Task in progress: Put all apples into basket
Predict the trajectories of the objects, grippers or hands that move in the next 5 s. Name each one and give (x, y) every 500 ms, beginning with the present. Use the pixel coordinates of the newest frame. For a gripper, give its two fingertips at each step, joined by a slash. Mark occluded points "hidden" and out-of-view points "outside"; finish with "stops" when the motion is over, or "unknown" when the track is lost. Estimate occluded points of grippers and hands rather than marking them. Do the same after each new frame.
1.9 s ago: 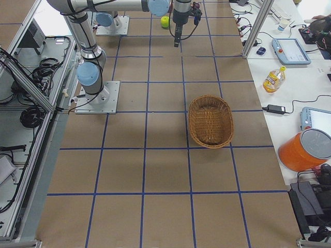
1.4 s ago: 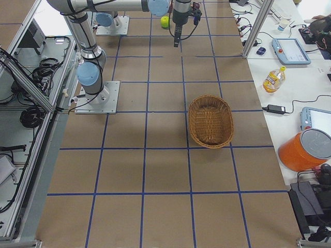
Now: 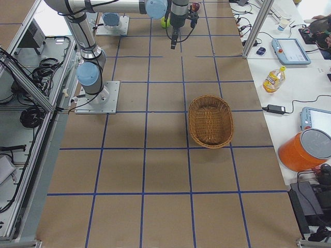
green apple: (165, 22) (166, 21) (167, 22) (173, 33) (180, 44) (182, 51) stops
robot's left gripper: (167, 15)/(166, 21) (166, 18)/(165, 24) (167, 18)/(167, 24) (175, 23)/(177, 29) (180, 38)/(184, 44) (180, 47)/(185, 53) (182, 43)/(186, 50) (184, 23)/(186, 29) (183, 4)/(182, 10) outside/(173, 2) (170, 2)/(168, 7)
robot's right gripper: (175, 39)/(173, 49) (174, 39)/(172, 49) (174, 39)/(172, 49) (174, 40)/(172, 50) (173, 42)/(171, 51) (173, 42)/(171, 52) (174, 44)/(172, 53) (182, 48)/(181, 57) (185, 43)/(183, 52) (182, 40)/(180, 48) (181, 45)/(180, 53)

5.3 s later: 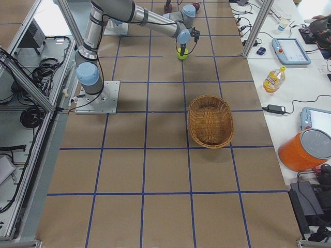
green apple: (183, 53) (186, 56) (189, 59) (193, 62) (197, 88) (201, 113) (205, 129) (208, 134) stops
red apple: (168, 8) (169, 9) (169, 9) (170, 10) (174, 25) (179, 40) (182, 49) (183, 53) (183, 53) hidden (183, 53)
robot's left gripper: (169, 5)/(167, 11) (169, 5)/(167, 11) (170, 5)/(168, 11) (171, 9)/(170, 13) (175, 19)/(177, 25) (179, 37)/(183, 42) (180, 48)/(185, 53) (184, 43)/(190, 49) (188, 21)/(192, 27) (189, 3)/(189, 10) outside/(190, 5)
robot's right gripper: (183, 47)/(181, 56) (183, 49)/(182, 56) (188, 45)/(186, 52) (194, 56)/(193, 65) (195, 83)/(197, 93) (200, 110)/(203, 121) (205, 124)/(207, 136) (208, 128)/(210, 139) (209, 121)/(211, 135) (203, 92)/(206, 105) (198, 55)/(198, 67)

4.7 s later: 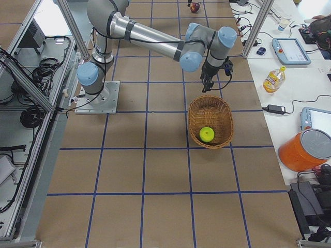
red apple: hidden (183, 53) (183, 53) (183, 53) (183, 53) (183, 53) (185, 54) (190, 57) (194, 59) (198, 75) (200, 95)
robot's left gripper: (190, 1)/(189, 7) outside/(191, 5) (200, 1)/(193, 6) (200, 3)/(193, 7) (199, 4)/(193, 8) (198, 4)/(193, 8) (196, 3)/(193, 8) (188, 11)/(187, 16) (183, 27)/(185, 33) (180, 44)/(184, 50) (178, 45)/(182, 52)
robot's right gripper: (202, 80)/(204, 92) (196, 49)/(195, 60) (190, 39)/(188, 48) (186, 39)/(184, 48) (183, 43)/(181, 51) (183, 46)/(181, 54) (183, 48)/(181, 56) (187, 45)/(185, 52) (196, 50)/(193, 58) (201, 81)/(201, 91) (206, 103)/(209, 112)

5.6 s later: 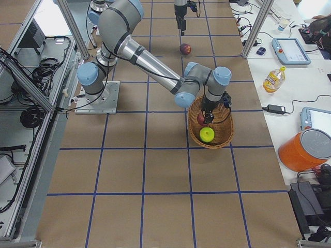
dark red apple: (185, 49) hidden hidden hidden hidden (185, 49) (185, 49) (185, 49) (187, 48) (193, 46) (198, 54)
robot's left gripper: (180, 29)/(183, 35) (172, 2)/(172, 8) outside stops
robot's right gripper: (203, 113)/(205, 123) (202, 111)/(205, 123) (199, 89)/(201, 102) (196, 56)/(193, 66) (195, 45)/(188, 53) (191, 42)/(184, 48) (189, 45)/(181, 50) (188, 47)/(181, 52) (189, 47)/(182, 52) (196, 43)/(190, 48) (202, 53)/(196, 60)

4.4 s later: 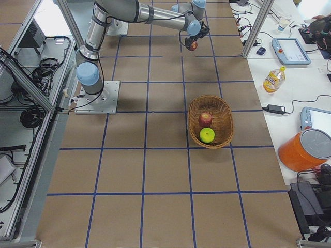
dark red apple: (191, 45) (197, 51) (200, 67) (203, 84) (205, 101) (204, 105) (203, 107) stops
robot's right gripper: (195, 43)/(188, 48) (201, 49)/(195, 55) (204, 71)/(201, 80) (208, 92)/(208, 102) (208, 99)/(208, 108) (207, 101)/(207, 112) (205, 88)/(204, 99) (198, 56)/(196, 66) (178, 36)/(177, 46) (169, 38)/(167, 48) (170, 36)/(168, 46)

